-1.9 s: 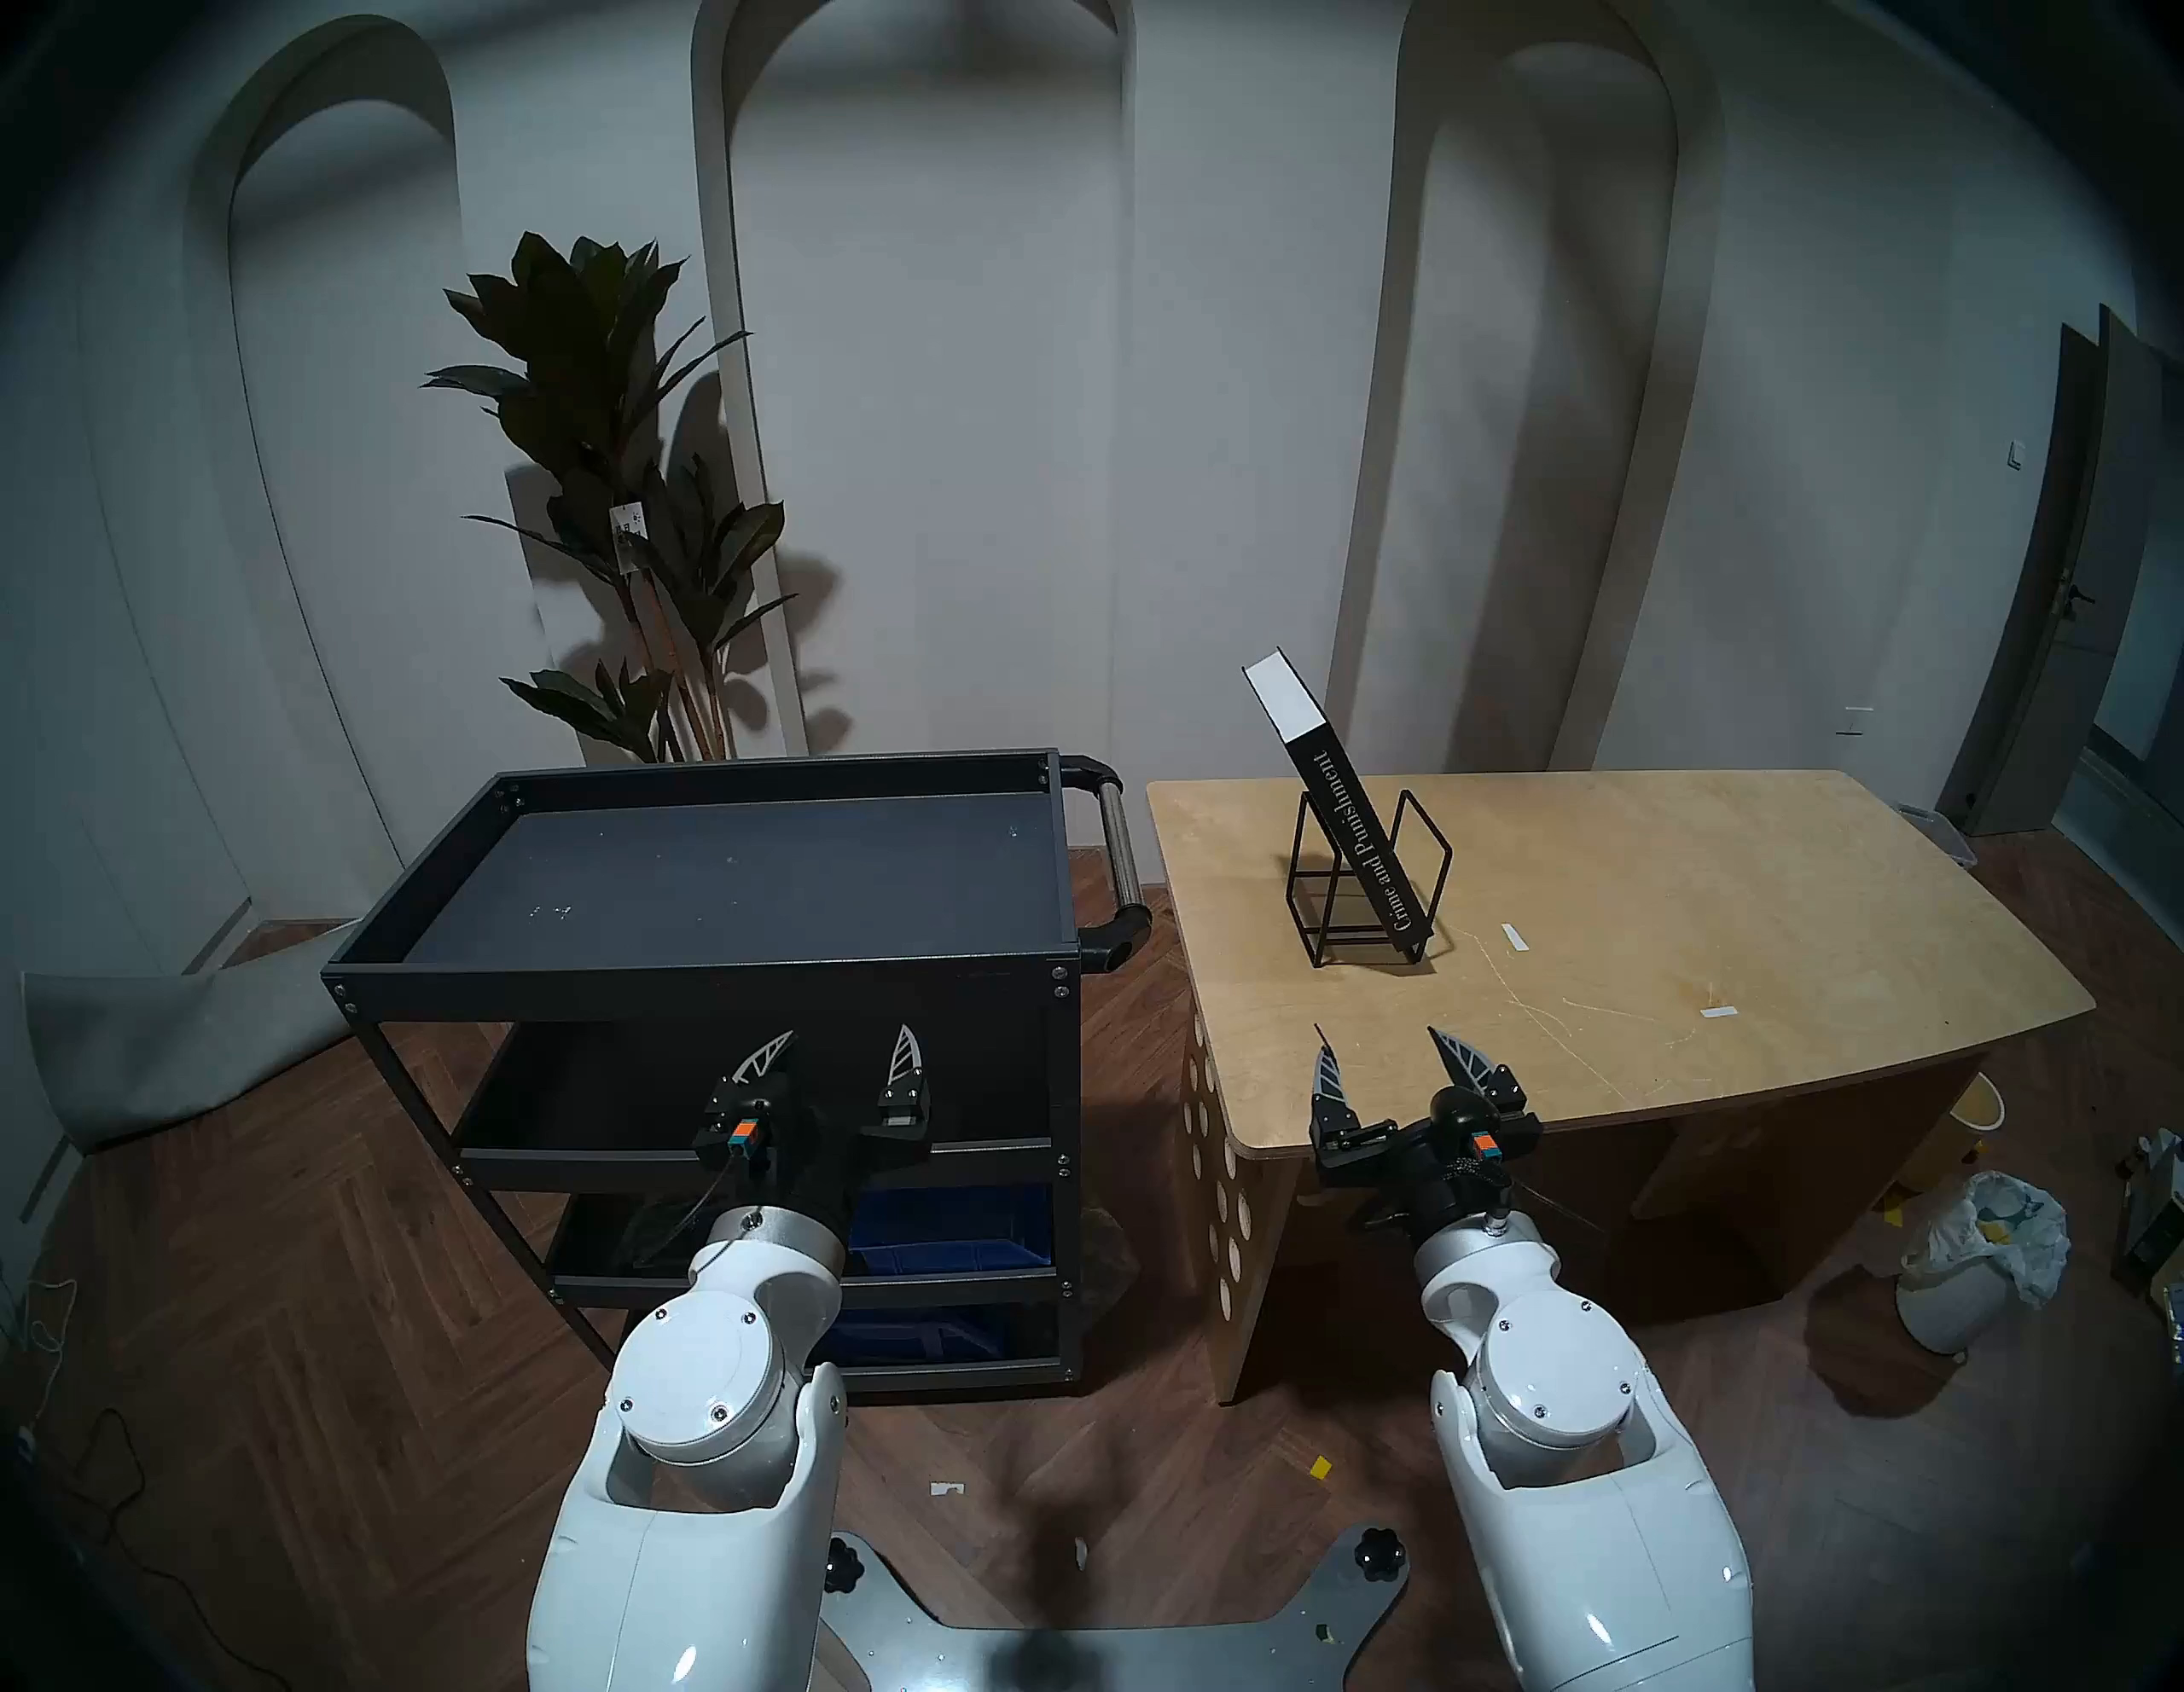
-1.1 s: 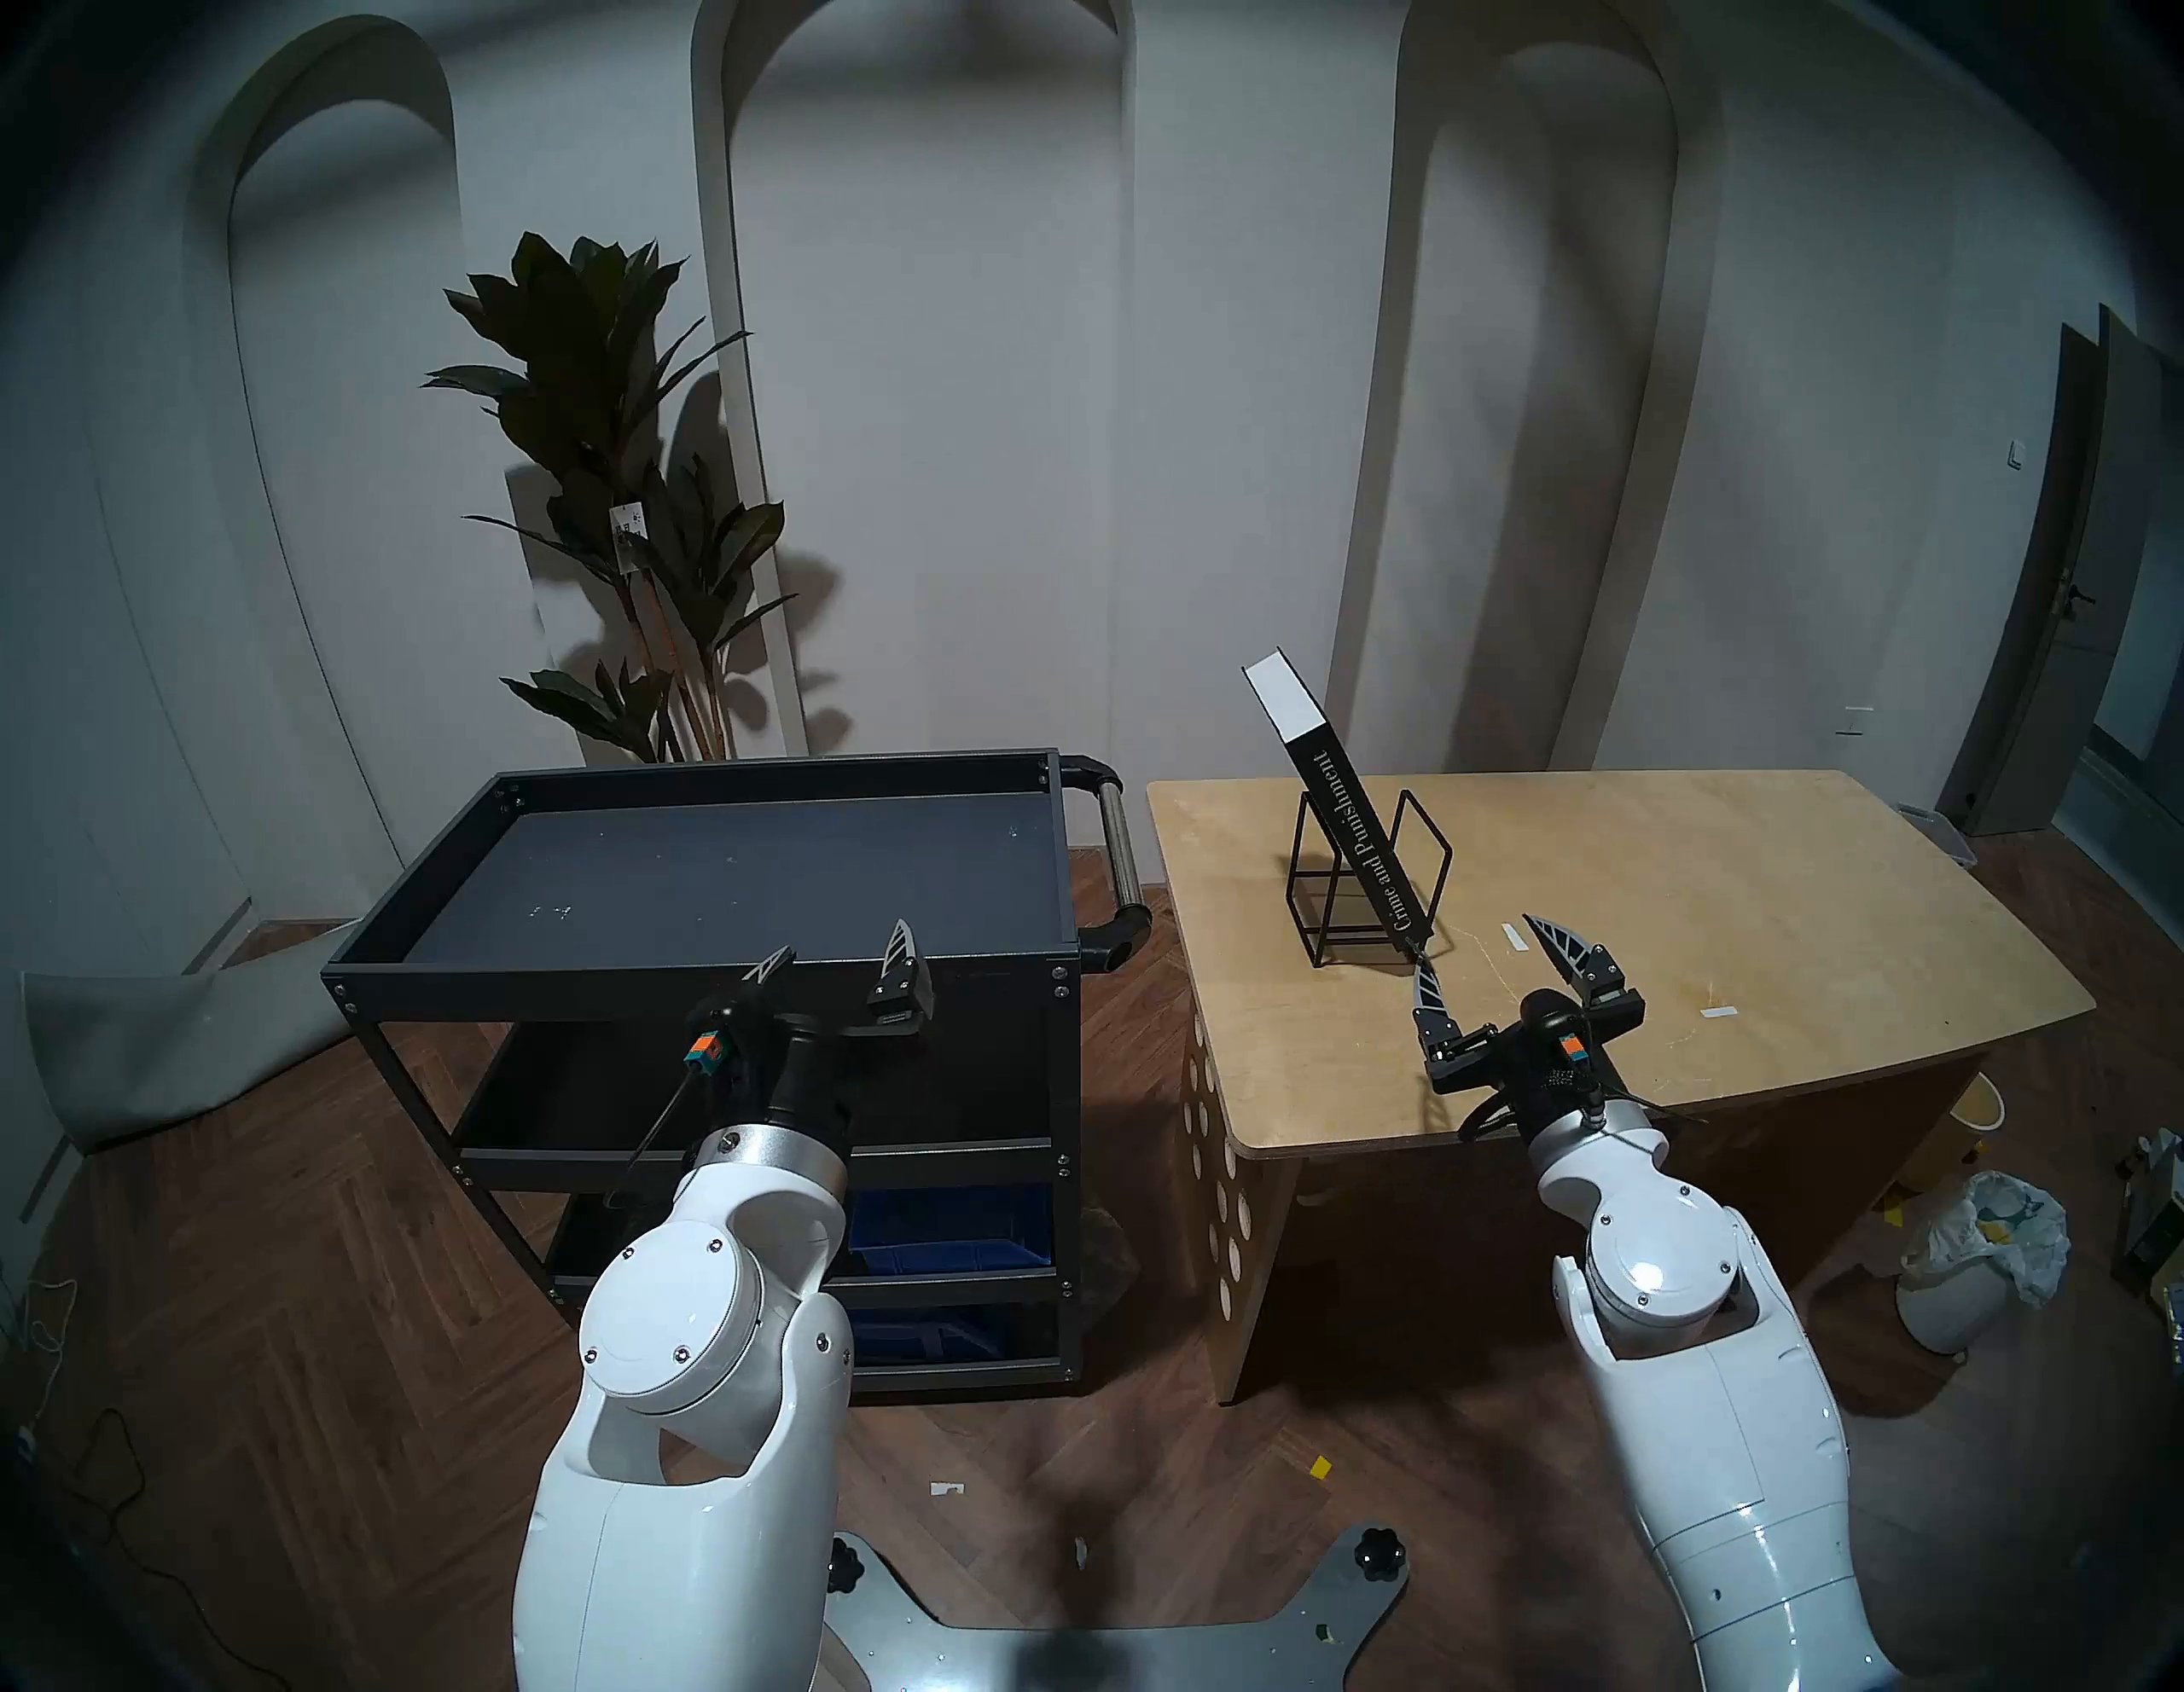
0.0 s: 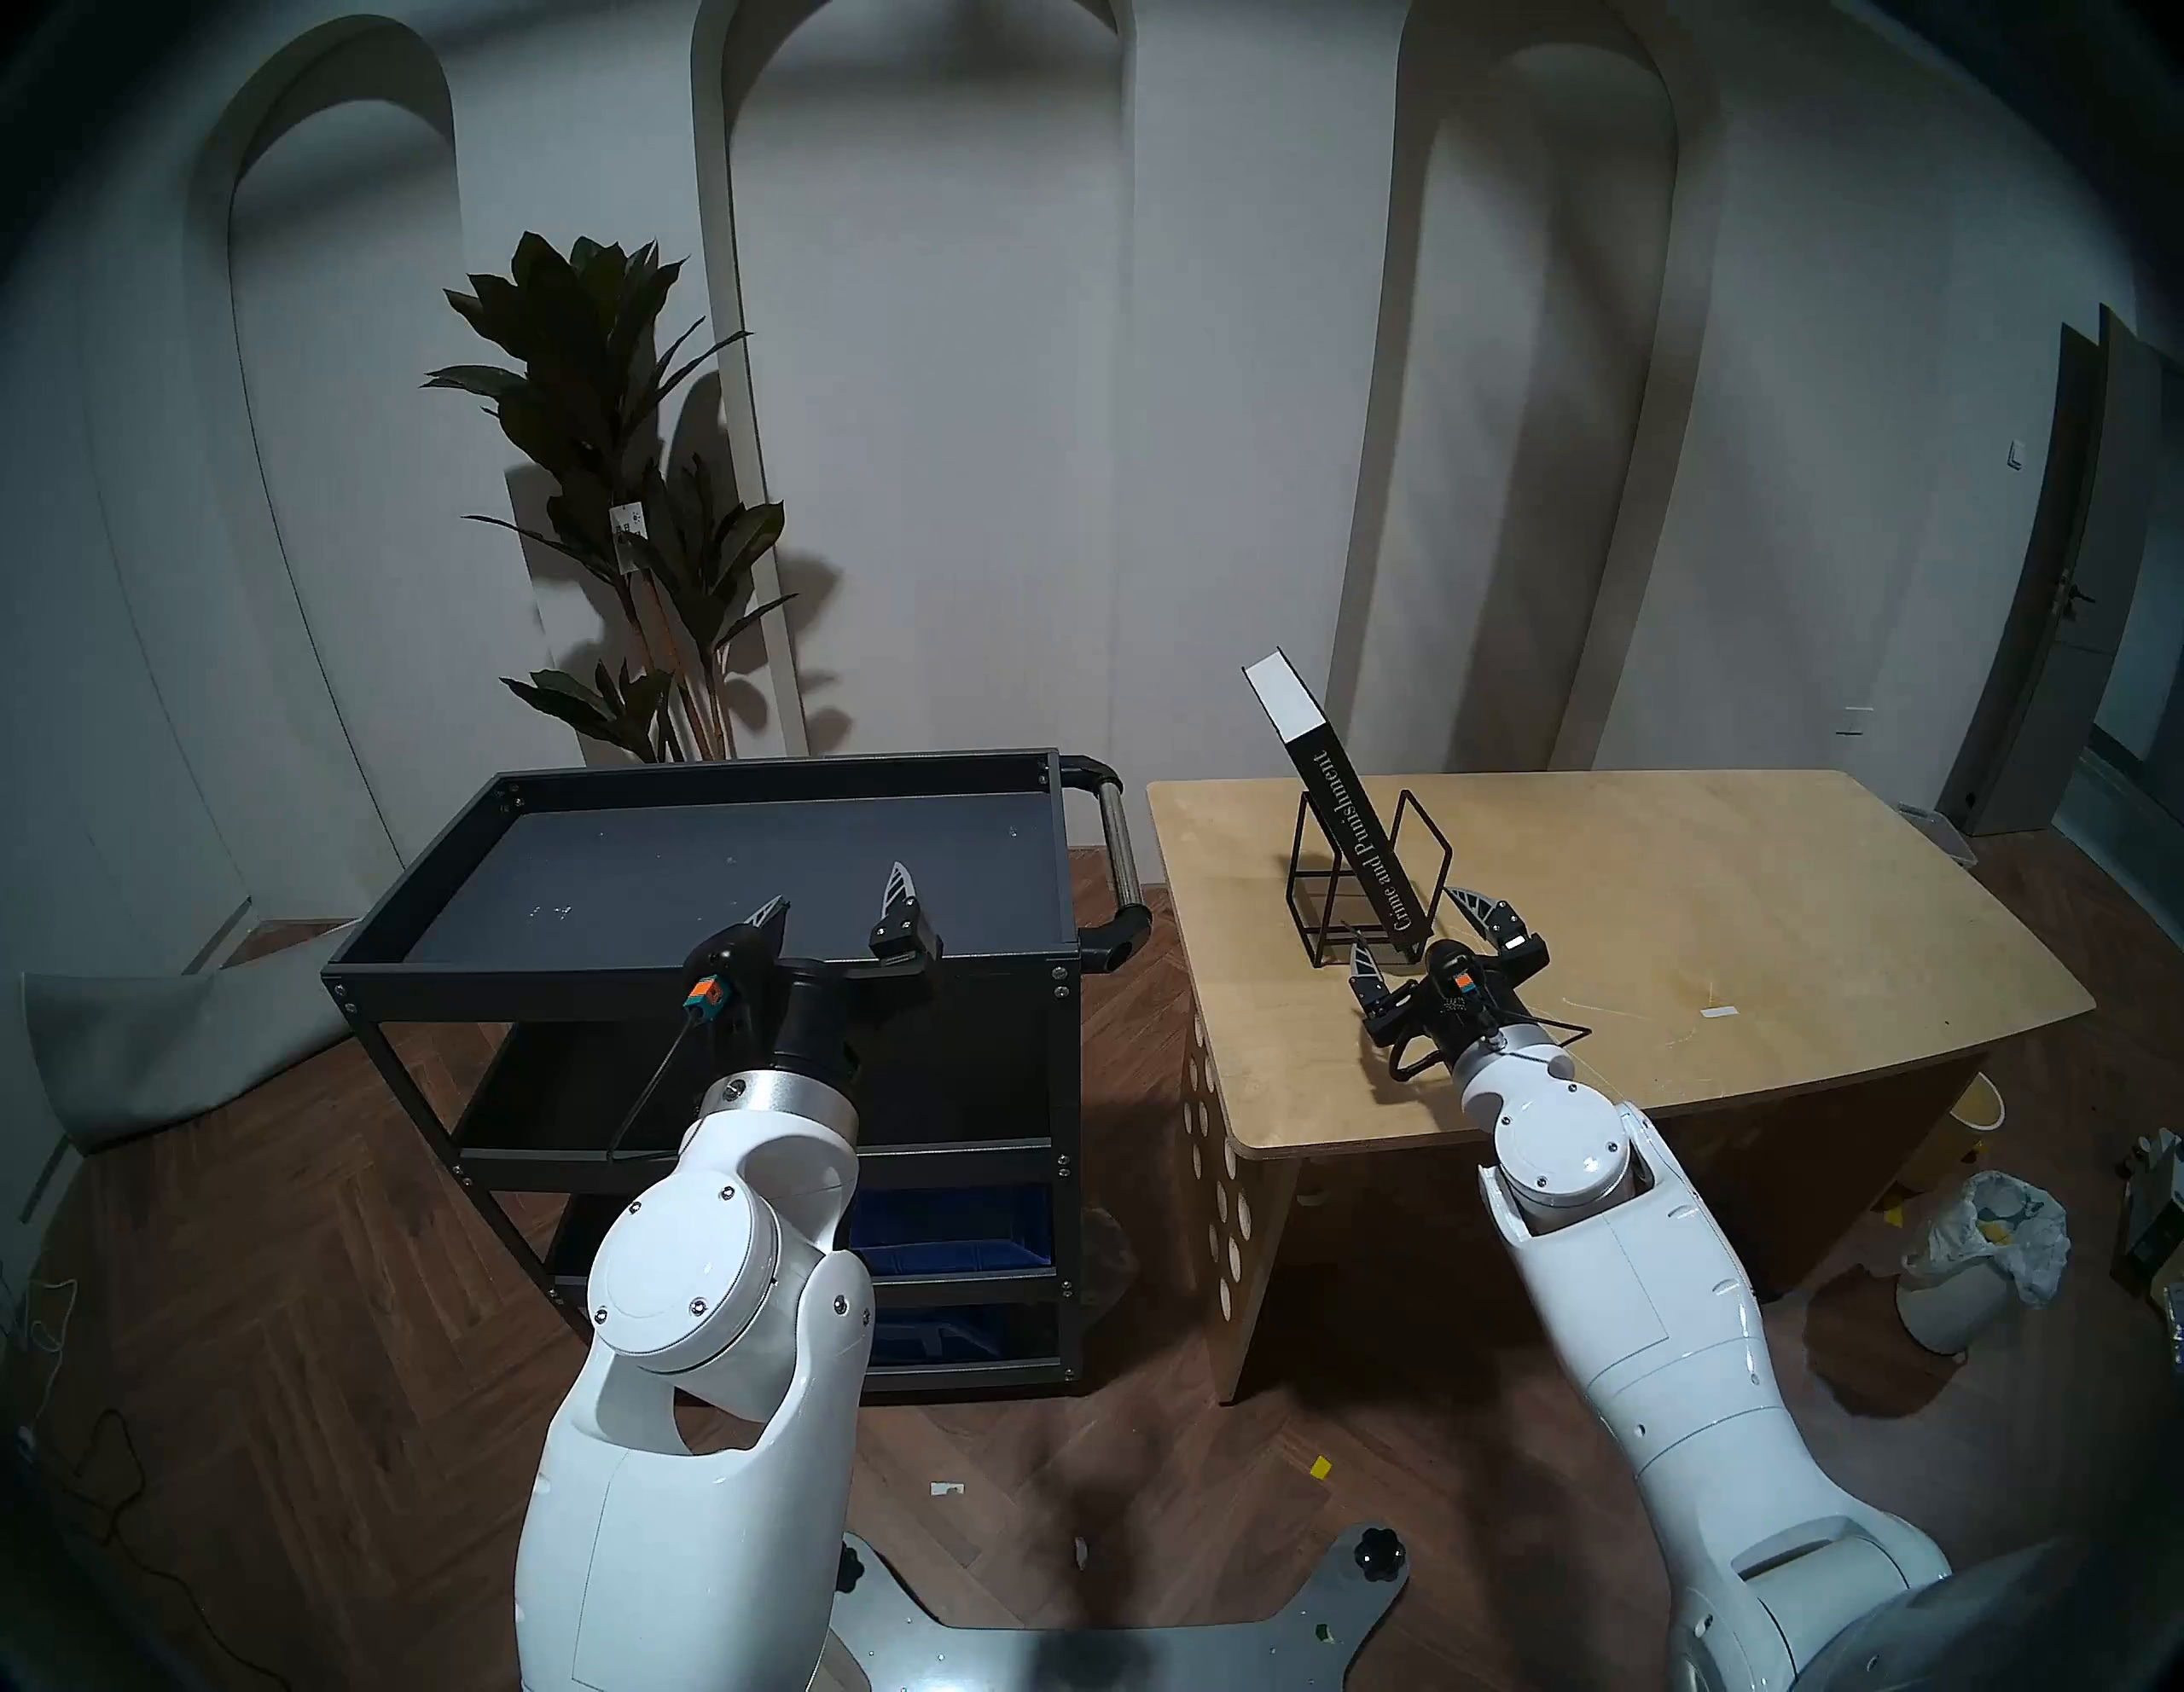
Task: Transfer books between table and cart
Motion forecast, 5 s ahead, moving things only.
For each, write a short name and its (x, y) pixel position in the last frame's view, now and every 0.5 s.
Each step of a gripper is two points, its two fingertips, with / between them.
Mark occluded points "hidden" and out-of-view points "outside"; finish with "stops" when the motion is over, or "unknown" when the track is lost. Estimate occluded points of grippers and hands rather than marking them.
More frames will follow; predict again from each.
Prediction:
black hardcover book: (1338, 802) (1338, 802) (1338, 802) (1336, 802) (1338, 797) (1347, 787) (1356, 777) (1361, 750) (1370, 678) (1285, 607) (1187, 604)
robot's left gripper: (777, 901)/(886, 870) (763, 901)/(873, 867) (754, 900)/(864, 865) (735, 903)/(845, 866) (734, 903)/(844, 867) (741, 902)/(852, 864) (760, 898)/(871, 861) (770, 897)/(882, 861) (795, 891)/(907, 856) (823, 816)/(941, 777) (822, 774)/(947, 735)
robot's right gripper: (1429, 887)/(1348, 931) (1414, 878)/(1337, 921) (1402, 866)/(1330, 909) (1394, 851)/(1324, 895) (1389, 845)/(1320, 888) (1387, 838)/(1319, 882) (1383, 840)/(1355, 855) (1392, 818)/(1363, 833) (1392, 749)/(1360, 762) (1307, 663)/(1272, 674) (1174, 719)/(1138, 727)

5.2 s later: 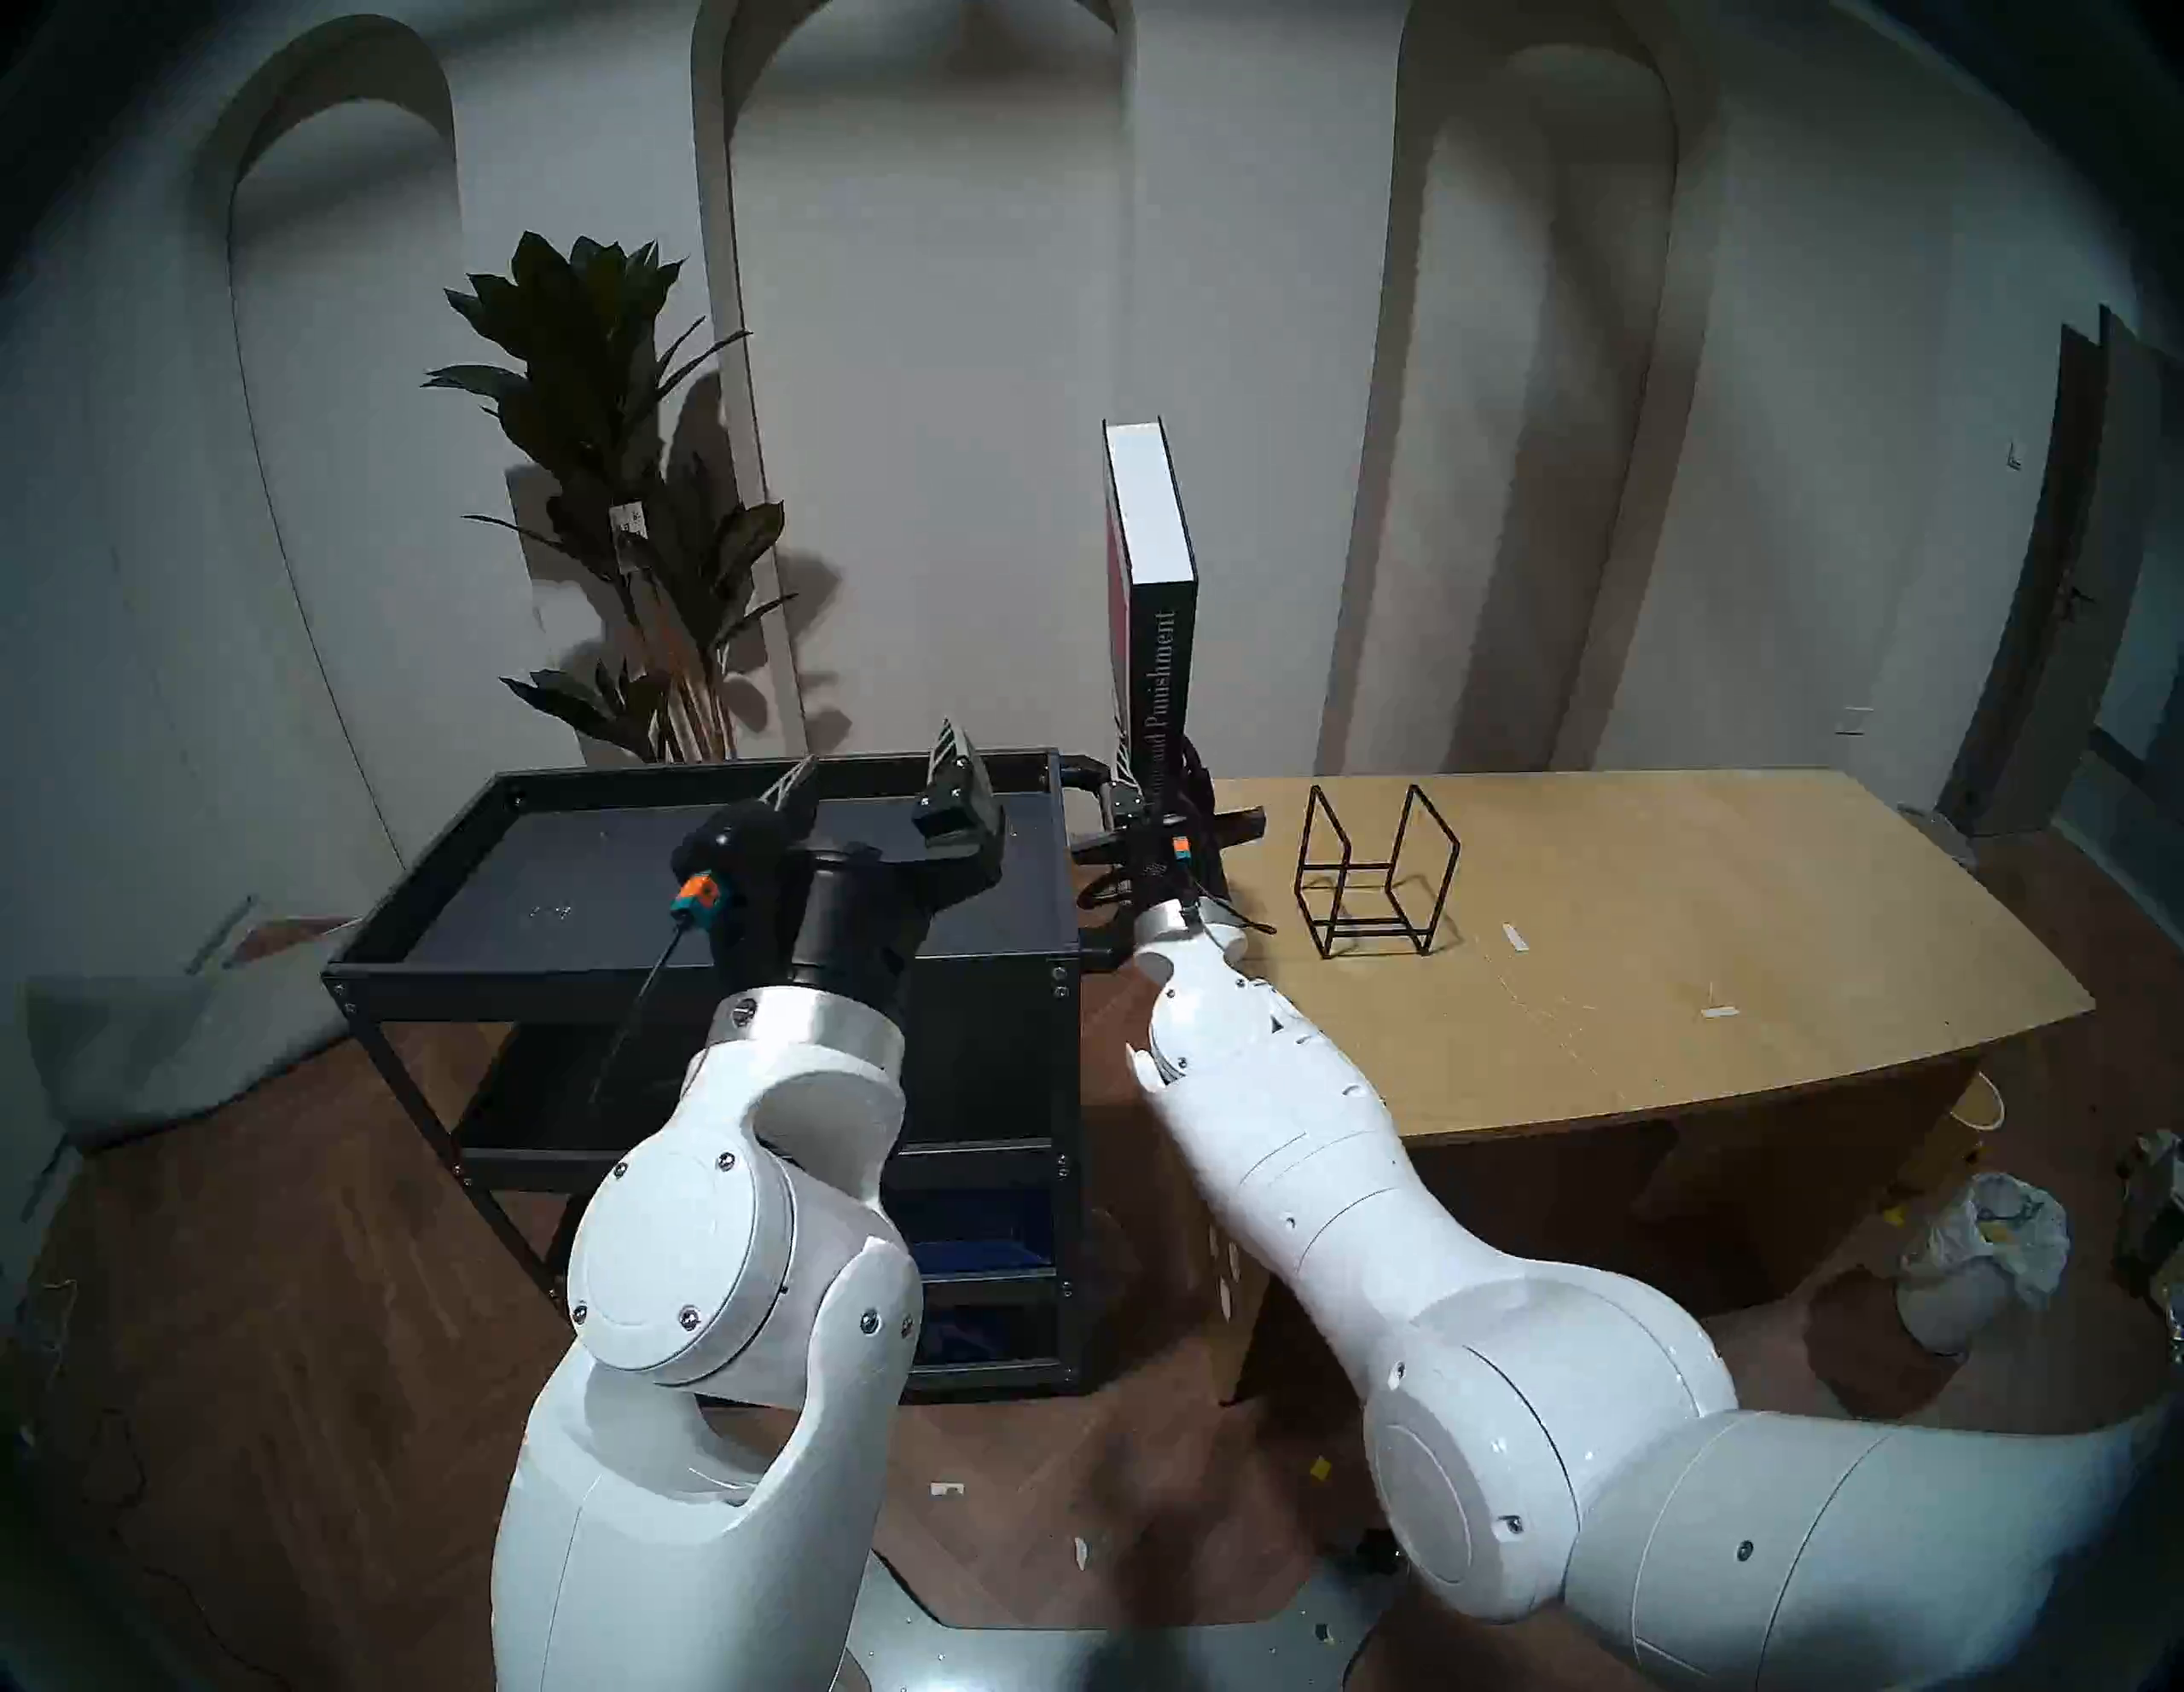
black hardcover book: (1150, 621) (1111, 616) (1071, 610) (1050, 626) (1054, 672) (1059, 705) (1062, 680) (1065, 655) (1118, 695) (1116, 641) (1070, 551)
robot's left gripper: (808, 760)/(935, 719) (803, 658)/(944, 619) (852, 598)/(1003, 589) (857, 520)/(1009, 542) (907, 509)/(1046, 550) (888, 535)/(1012, 560) (888, 492)/(1009, 509) (867, 451)/(992, 471) (890, 475)/(1018, 504) (927, 478)/(1057, 516) (925, 415)/(1059, 457)
robot's right gripper: (1148, 727)/(1112, 733) (1104, 685)/(1067, 685) (1062, 701)/(1025, 700) (1048, 742)/(1013, 746) (1047, 792)/(1014, 800) (1073, 822)/(1039, 826) (1054, 799)/(1018, 799) (1073, 801)/(1034, 796) (1119, 862)/(1080, 855) (1102, 774)/(1065, 768) (1046, 611)/(1005, 606)

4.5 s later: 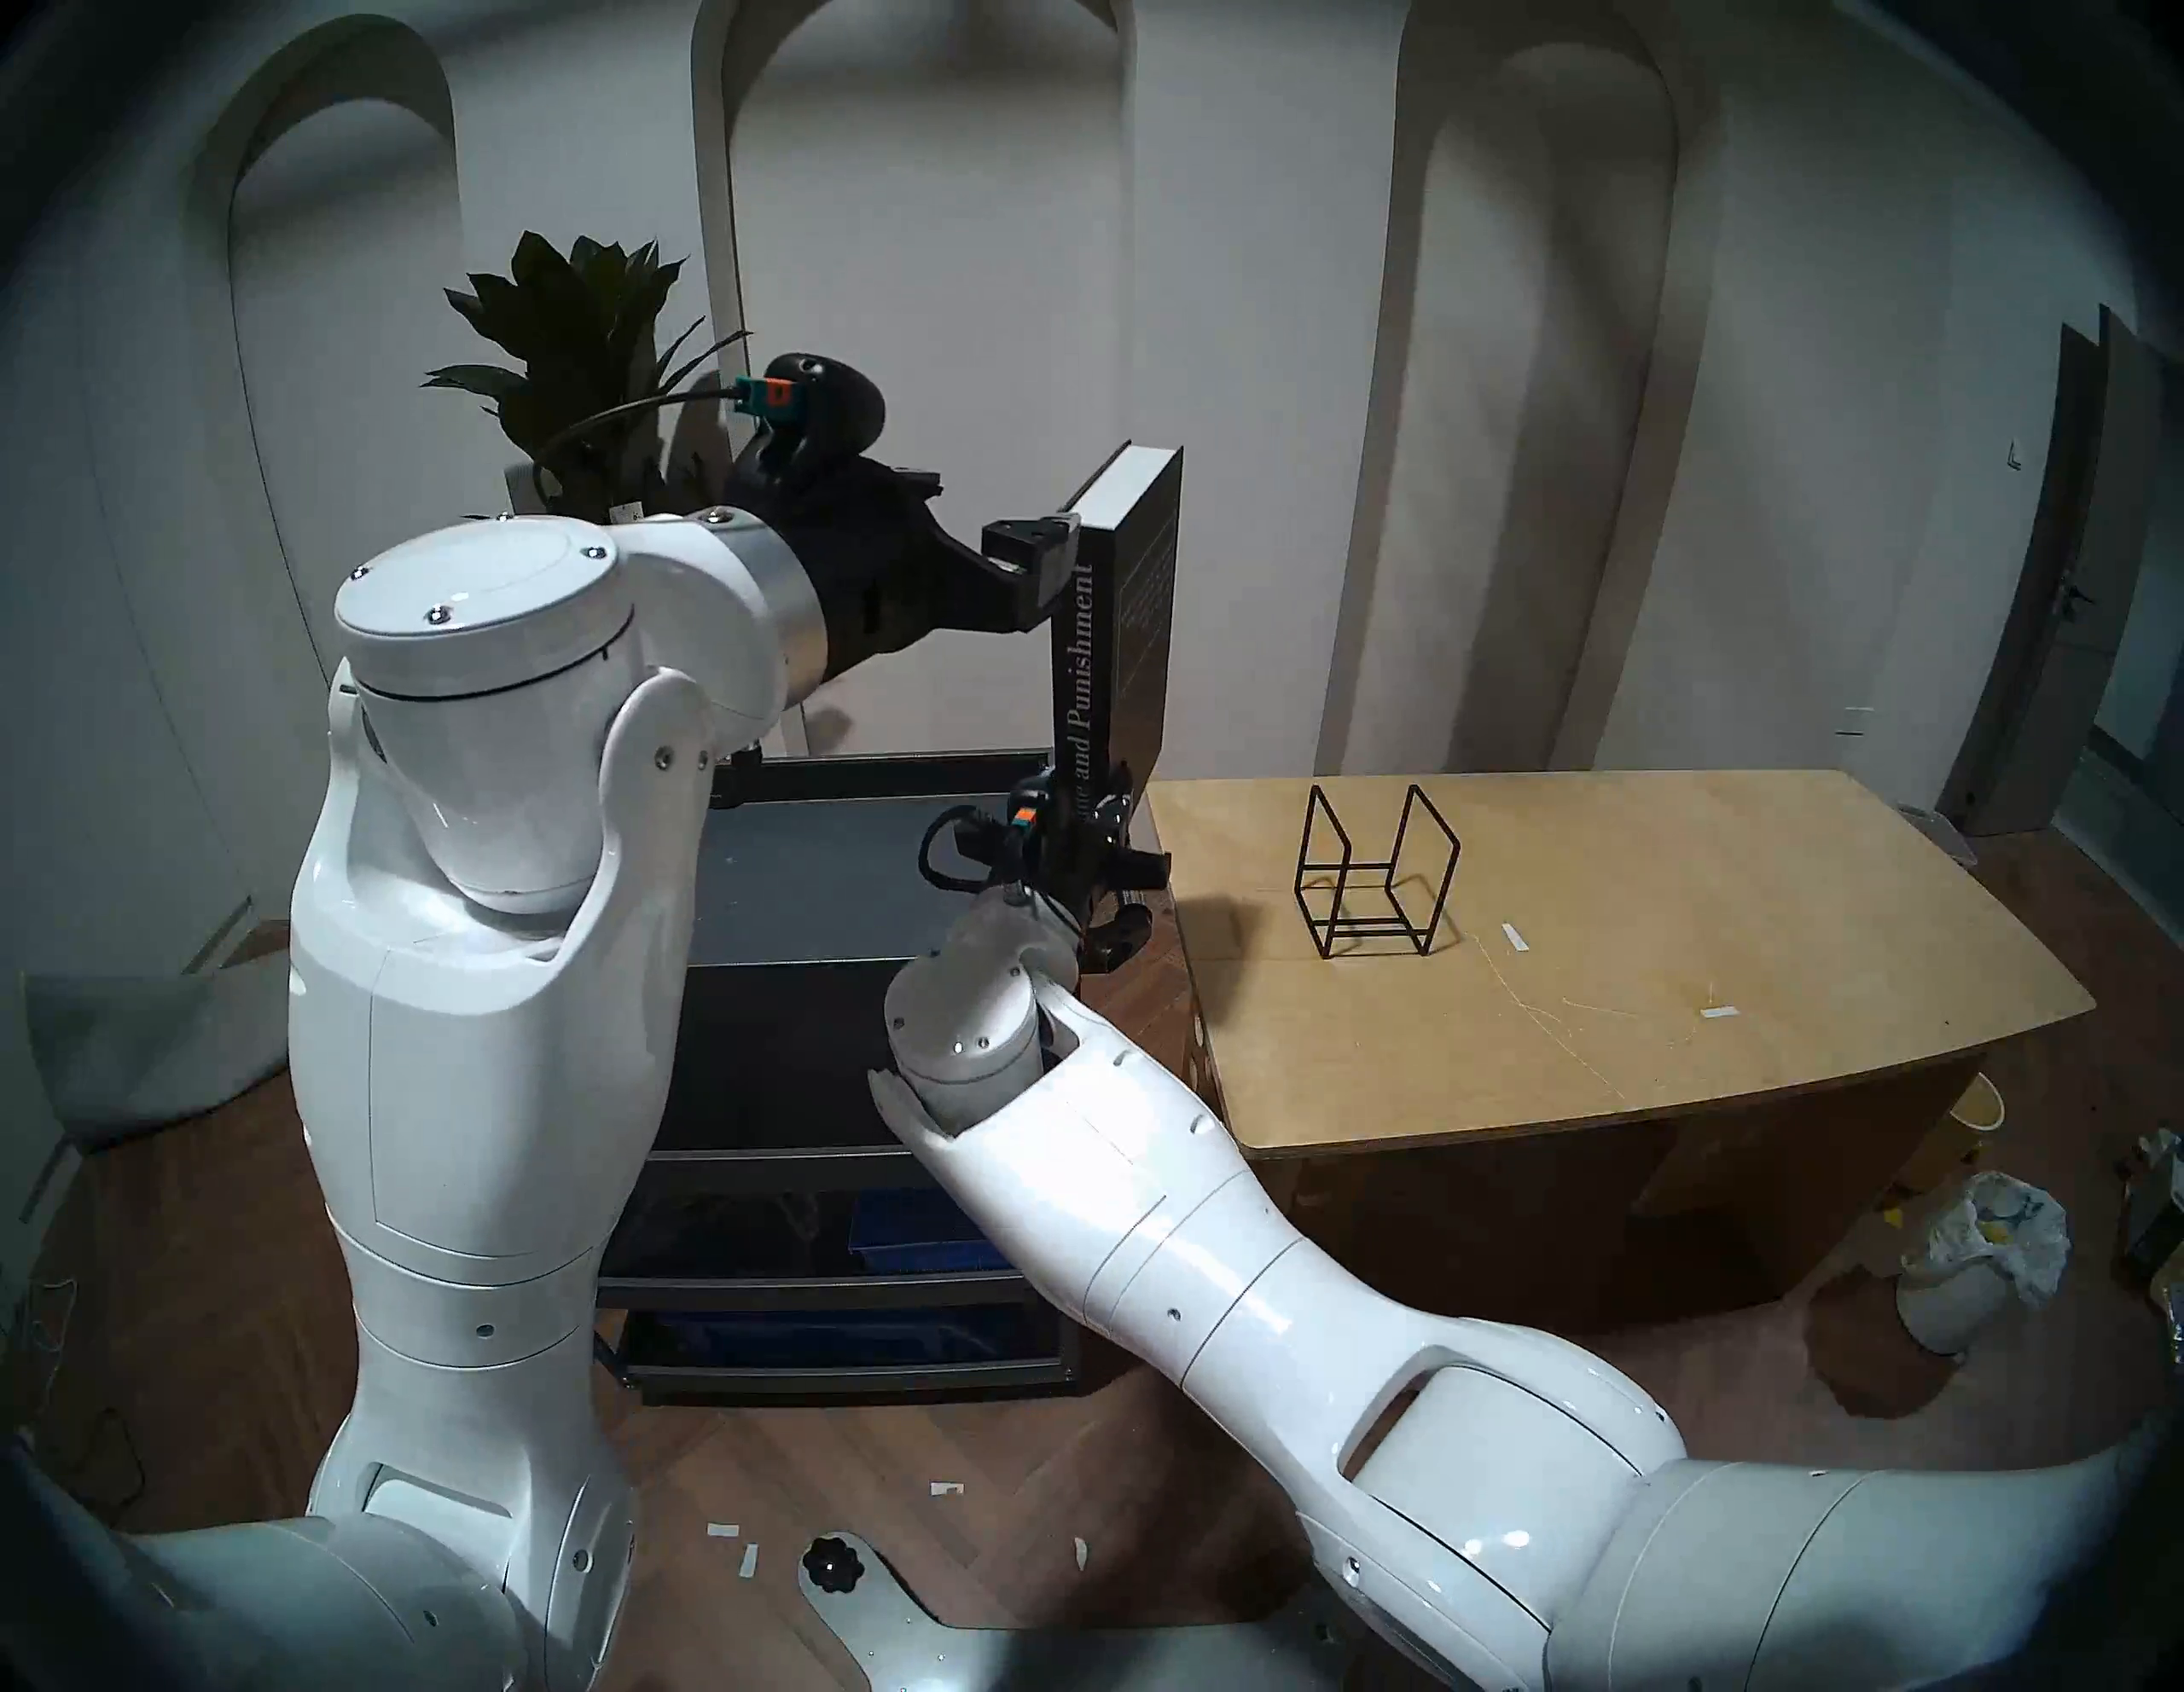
black hardcover book: (1116, 641) (1070, 551) (1024, 461) (1016, 486) (1007, 532) (1016, 594) (1025, 618) (1029, 618) (1027, 607) (1010, 602) (993, 607)
robot's left gripper: (927, 478)/(1057, 516) (925, 415)/(1059, 457) (917, 408)/(1046, 451) (884, 407)/(1011, 444) (901, 418)/(1026, 449) (916, 454)/(1035, 483) (899, 473)/(1016, 497) (922, 494)/(1034, 511) (934, 487)/(1045, 504) (905, 507)/(1009, 517) (894, 496)/(998, 501)
robot's right gripper: (1102, 774)/(1065, 768) (1046, 611)/(1005, 606) (1026, 593)/(985, 589) (1019, 600)/(978, 599) (1012, 657)/(974, 656) (1018, 721)/(982, 721) (1024, 724)/(989, 723) (1036, 748)/(1002, 747) (1024, 726)/(989, 724) (1014, 718)/(979, 717) (985, 720)/(947, 715)

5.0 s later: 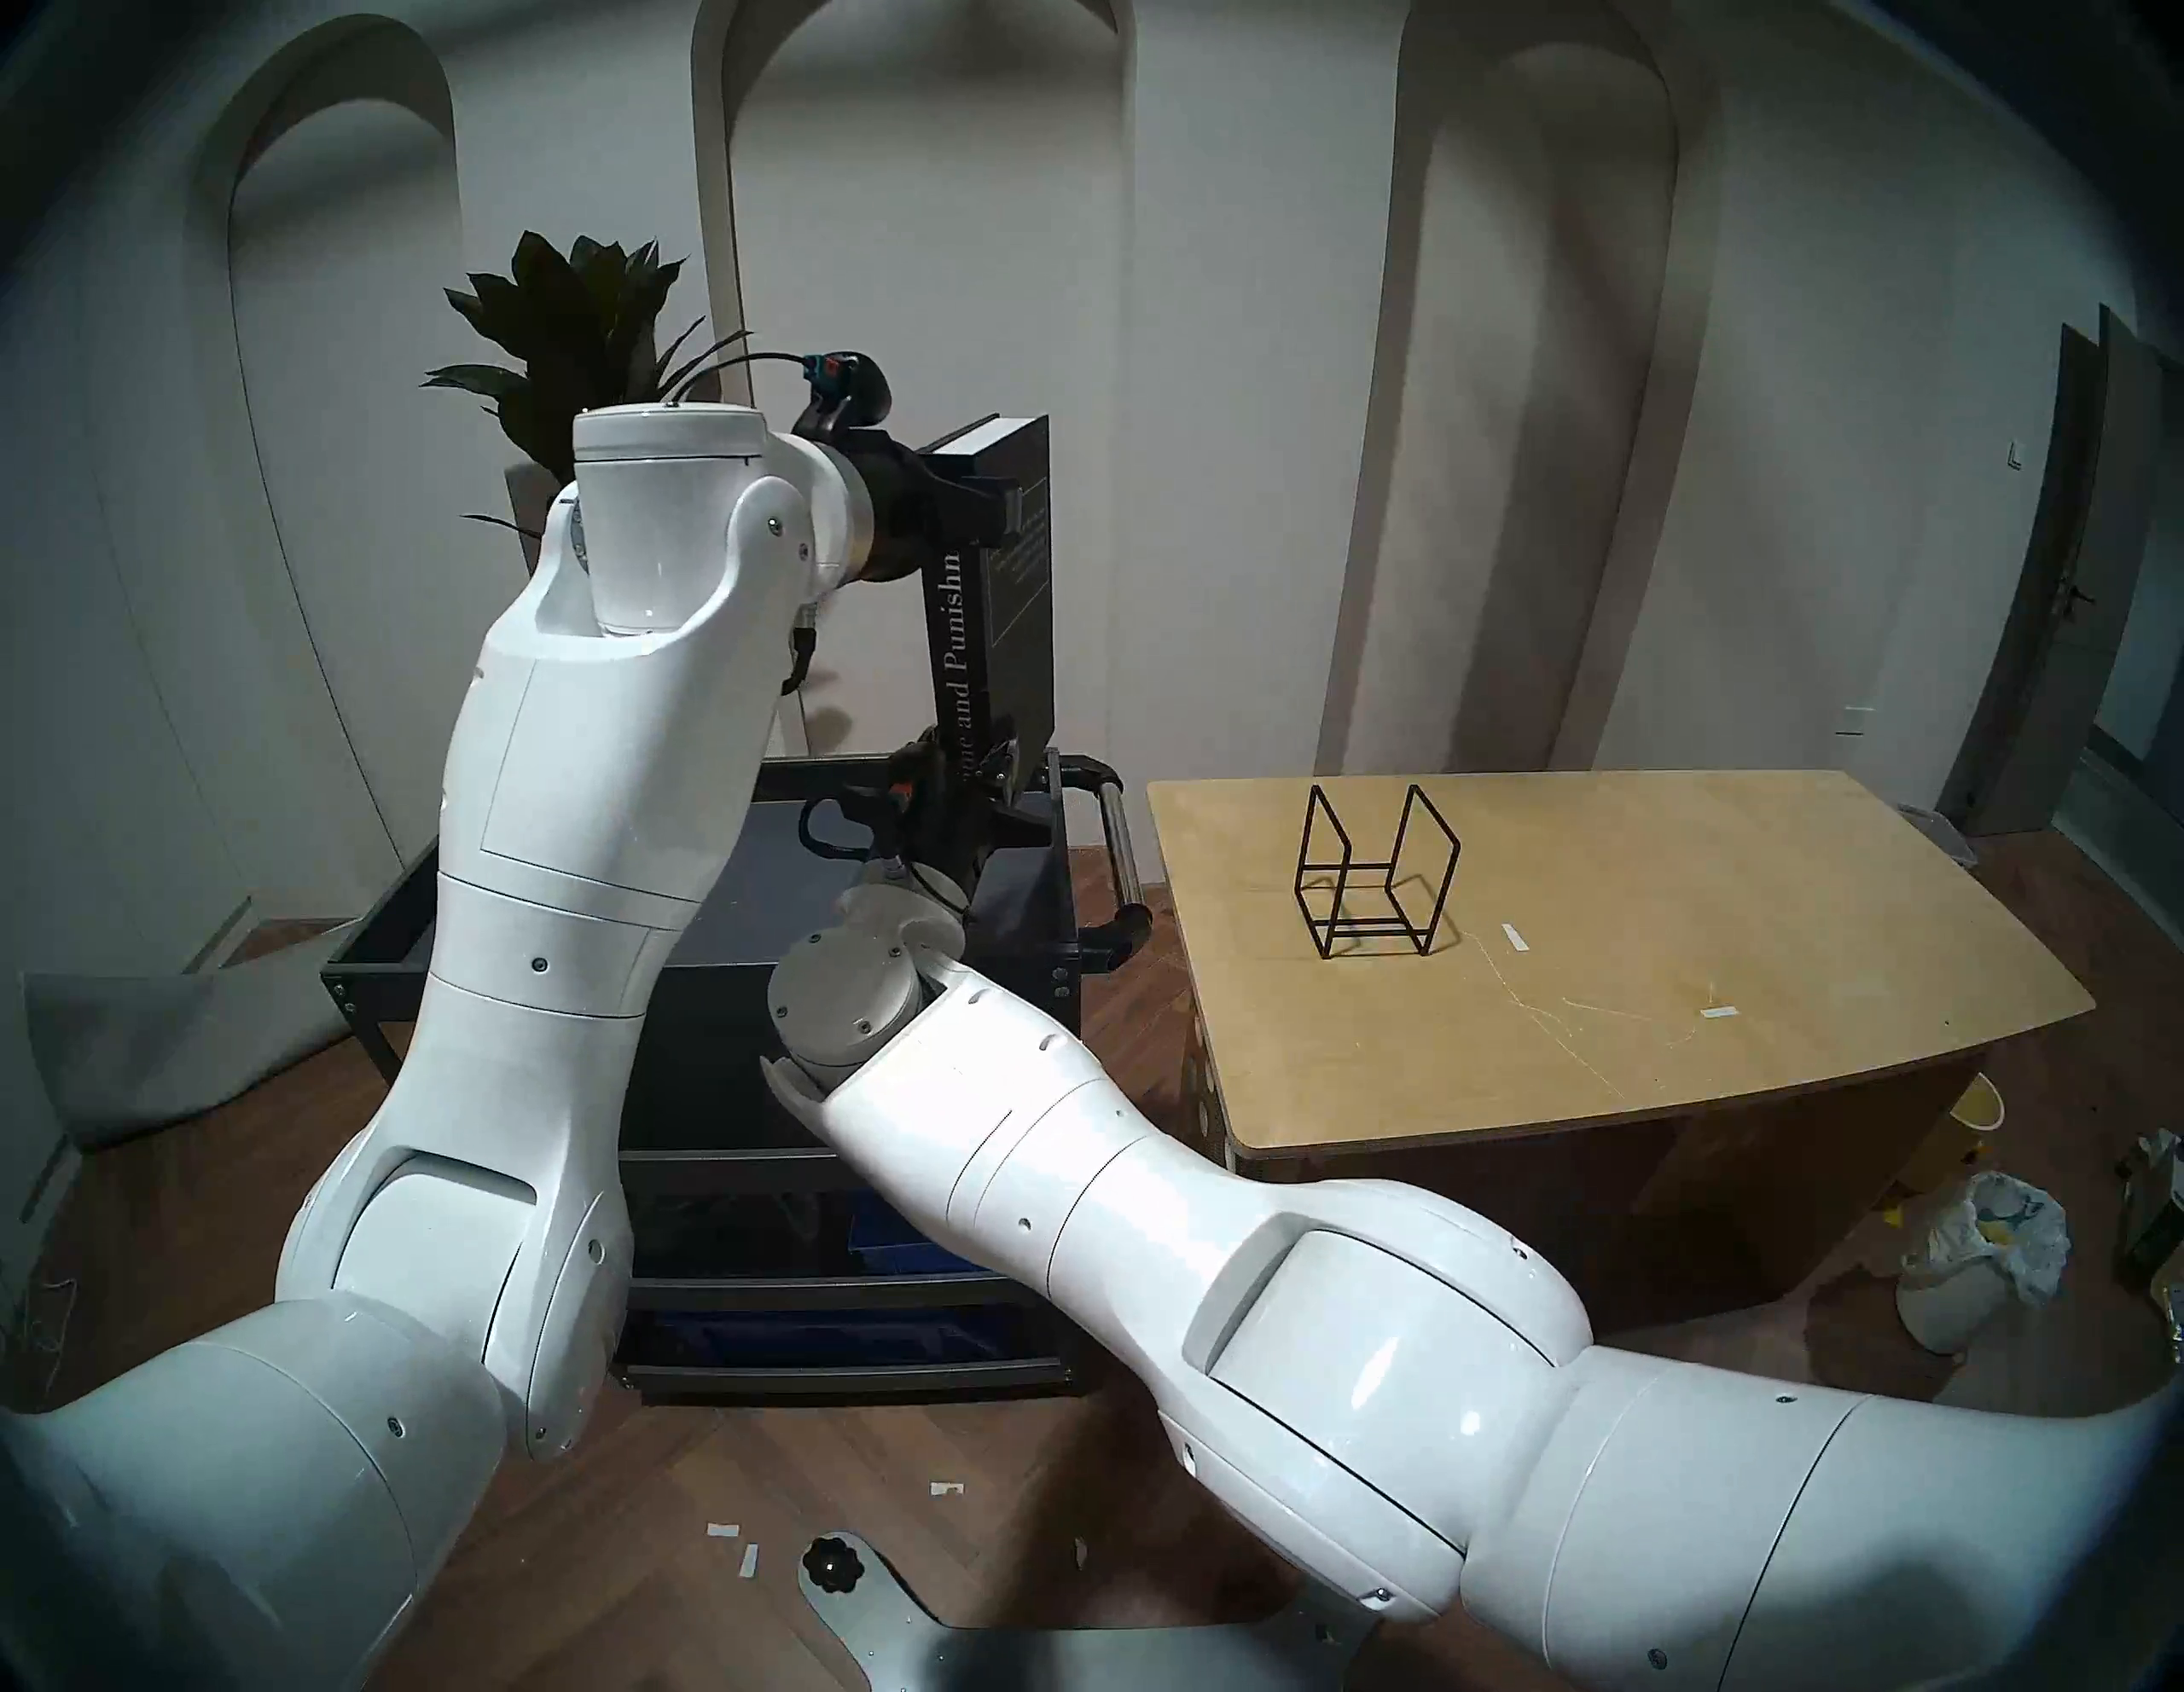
black hardcover book: (993, 607) (992, 602) (991, 596) (990, 590) (980, 592) (965, 583) (946, 582) (933, 593) (935, 645) (934, 697) (921, 708)
robot's left gripper: (894, 496)/(998, 501) (941, 470)/(990, 472) (955, 472)/(1003, 474) (943, 498)/(990, 500) (931, 499)/(977, 499) (913, 484)/(960, 483) (888, 485)/(934, 484) (871, 482)/(917, 482) (895, 550)/(939, 554) (901, 604)/(945, 611) (882, 614)/(925, 619)
robot's right gripper: (985, 720)/(947, 715) (991, 691)/(952, 687) (1006, 694)/(966, 691) (1044, 677)/(940, 671) (1023, 707)/(919, 706) (1028, 719)/(920, 719) (1119, 718)/(1008, 714) (1293, 613)/(1177, 593) (1470, 548)/(1362, 516) (1692, 506)/(1596, 460) (1733, 604)/(1649, 565)

